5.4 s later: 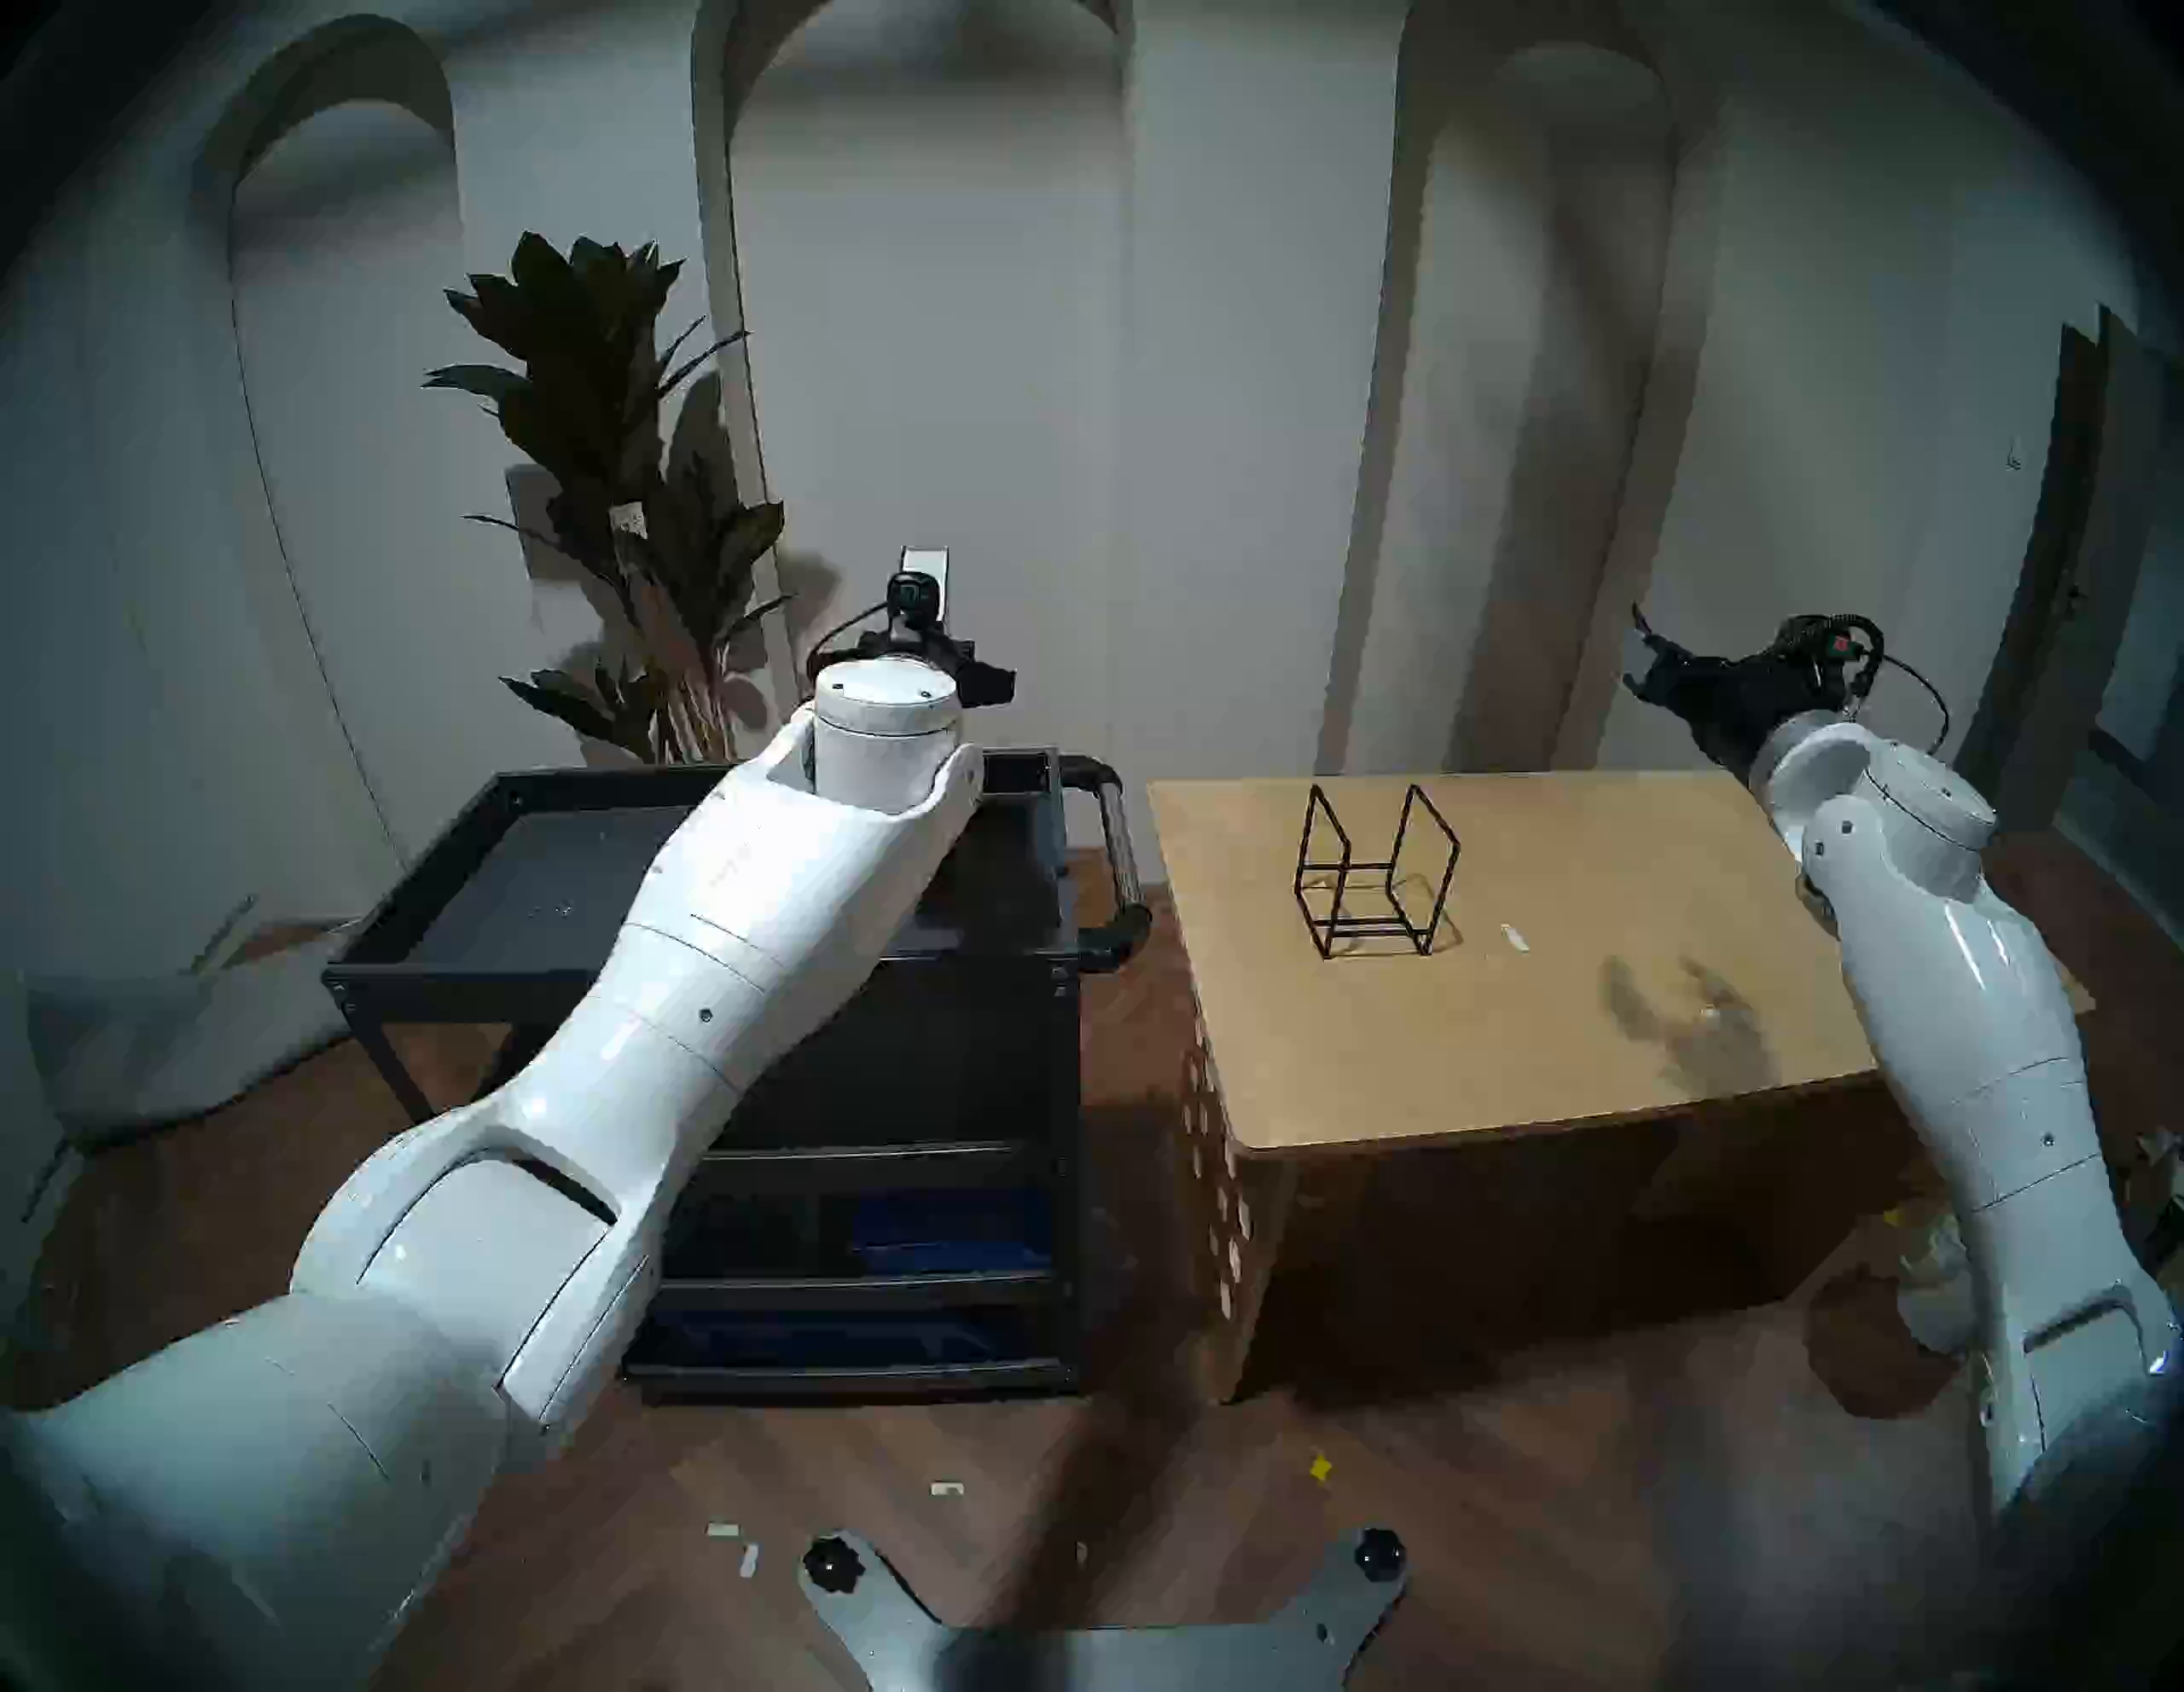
robot's left gripper: (892, 636)/(936, 640) (899, 664)/(941, 668) (901, 665)/(942, 667) (909, 665)/(951, 668) (890, 687)/(974, 694) (876, 687)/(962, 693) (867, 680)/(954, 683) (871, 692)/(961, 694) (851, 665)/(945, 665) (812, 639)/(916, 641) (742, 628)/(855, 631)
robot's right gripper: (1694, 651)/(1613, 627) (1678, 685)/(1604, 674) (1679, 679)/(1605, 674) (1680, 672)/(1605, 668) (1678, 676)/(1603, 672) (1667, 678)/(1593, 675) (1661, 676)/(1586, 673) (1648, 680)/(1574, 677) (1623, 687)/(1549, 685) (1573, 685)/(1499, 680) (1514, 723)/(1435, 705)

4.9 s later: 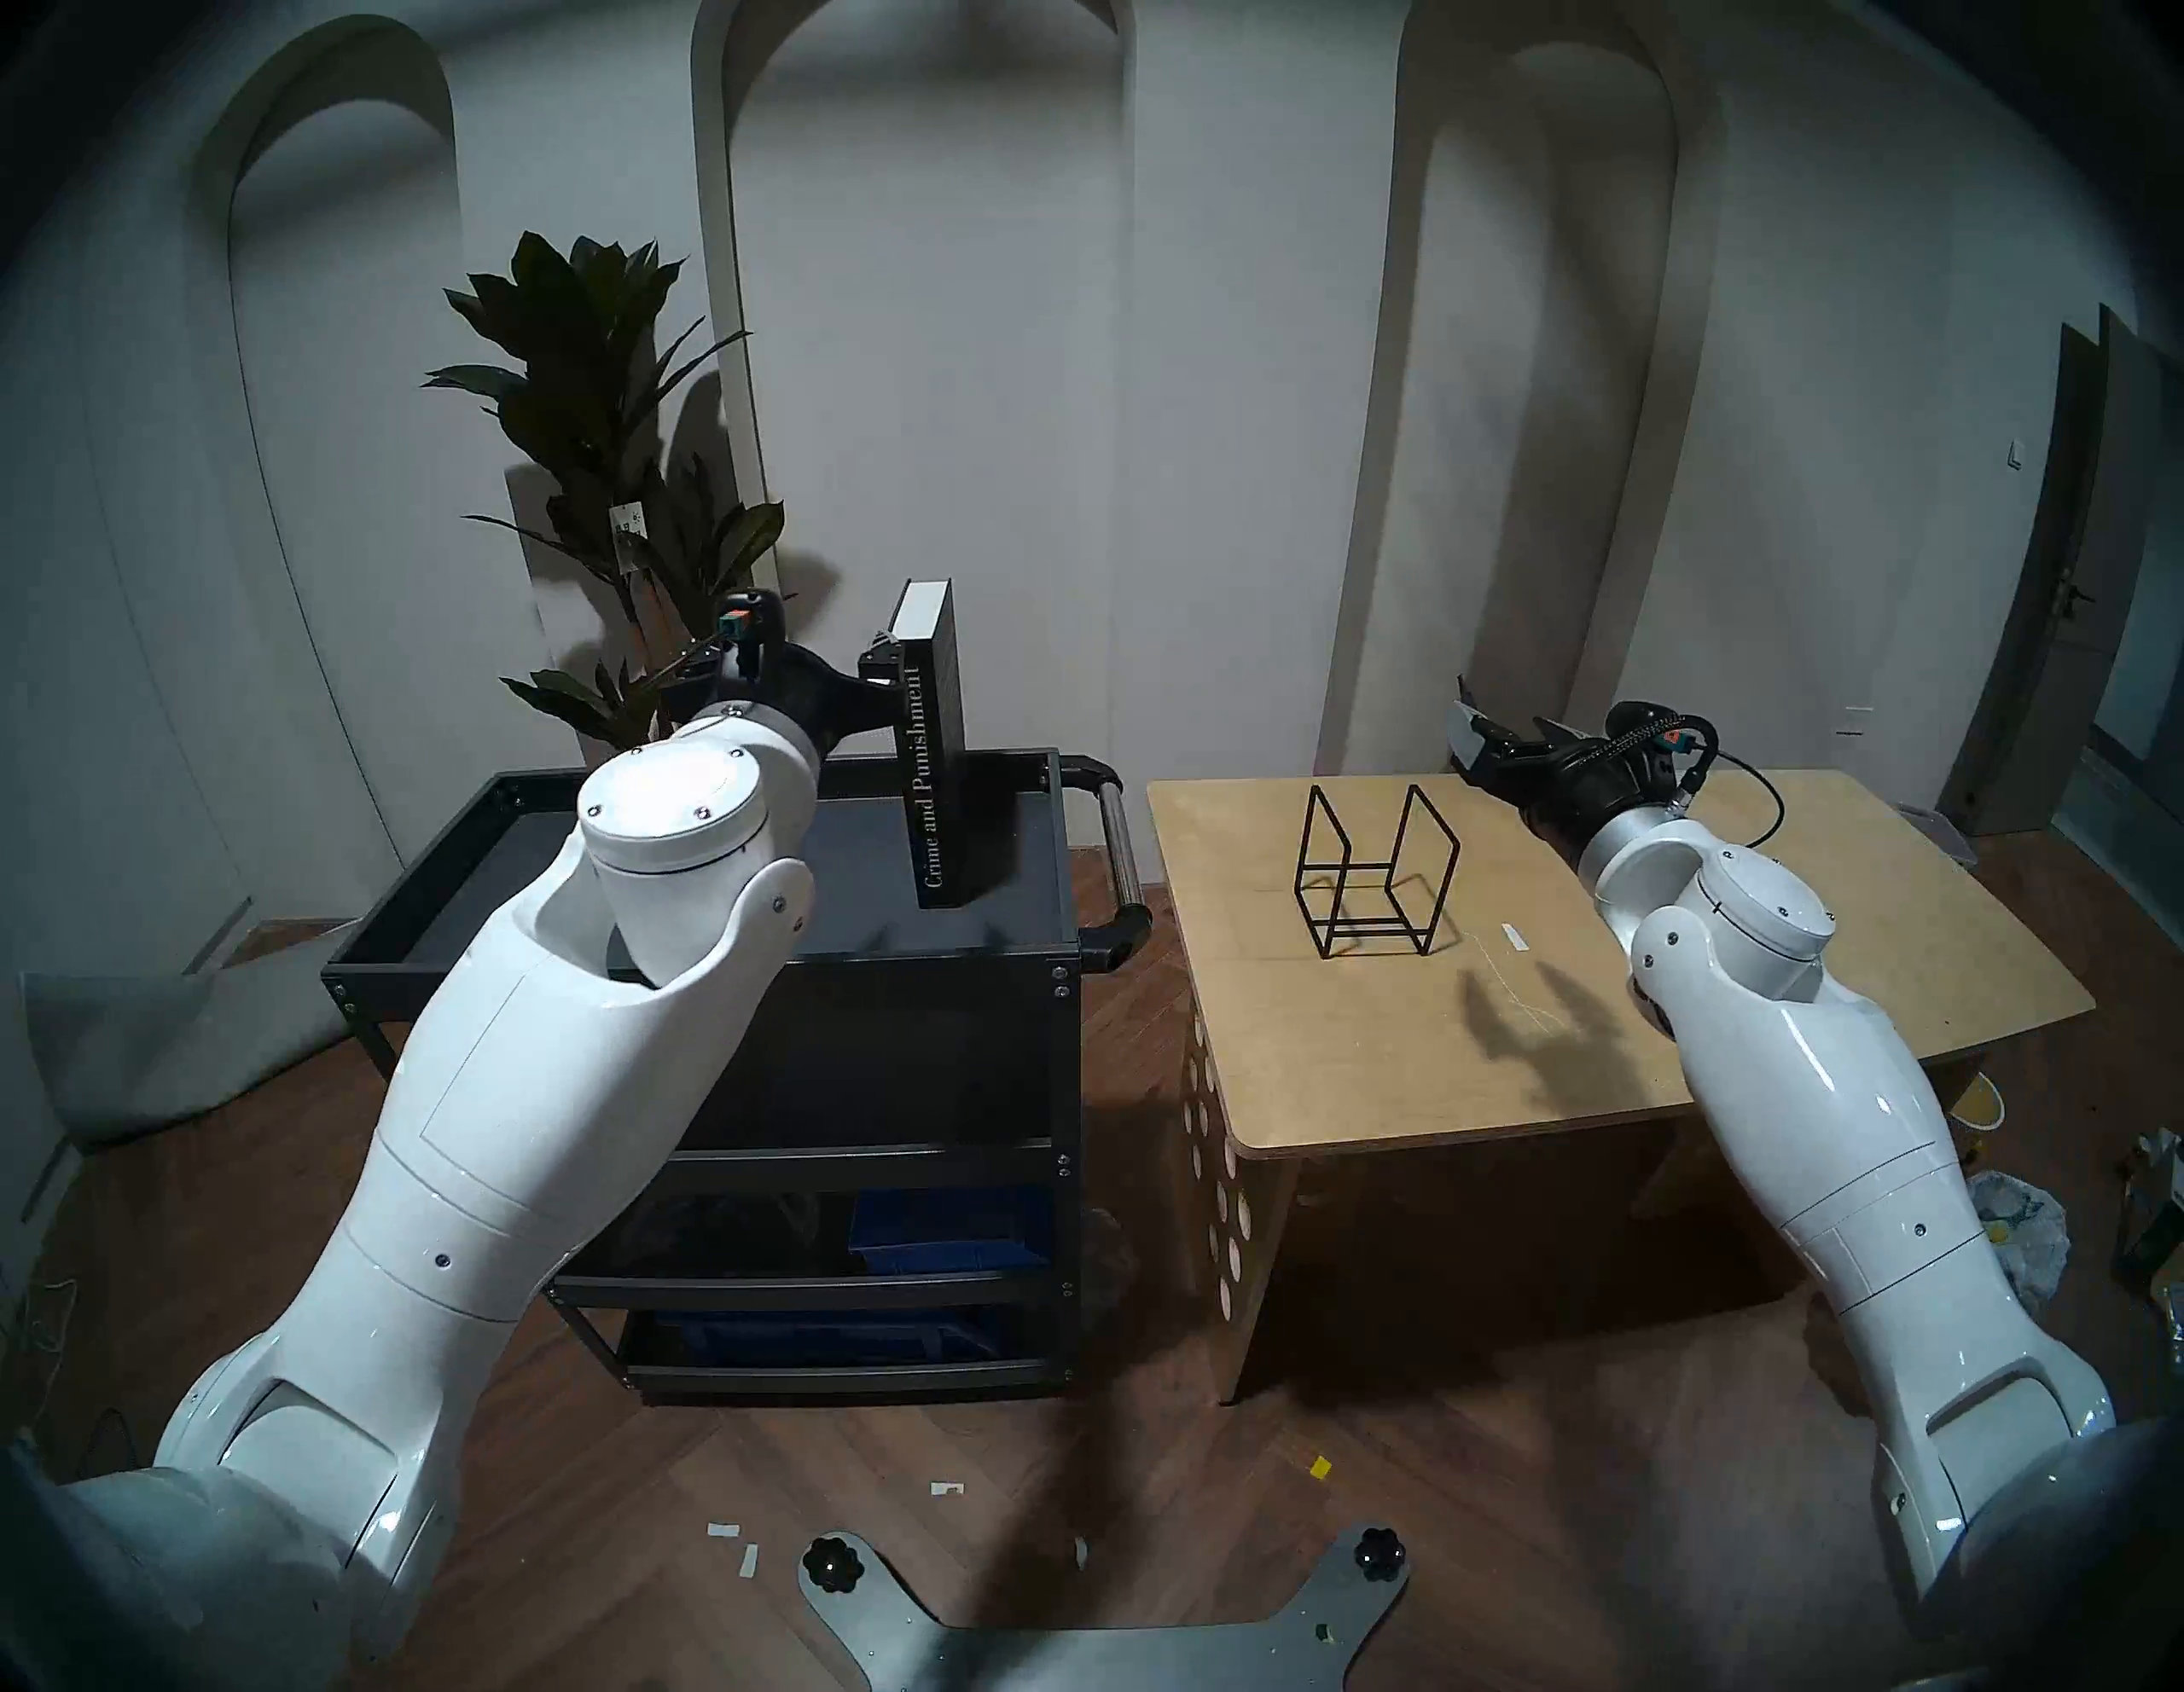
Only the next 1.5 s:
robot's left gripper: (752, 630)/(864, 633) (721, 667)/(828, 668) (694, 701)/(789, 701) (674, 699)/(775, 701)
robot's right gripper: (1517, 716)/(1439, 701) (1491, 760)/(1403, 741) (1438, 761)/(1347, 749) (1405, 754)/(1315, 746)

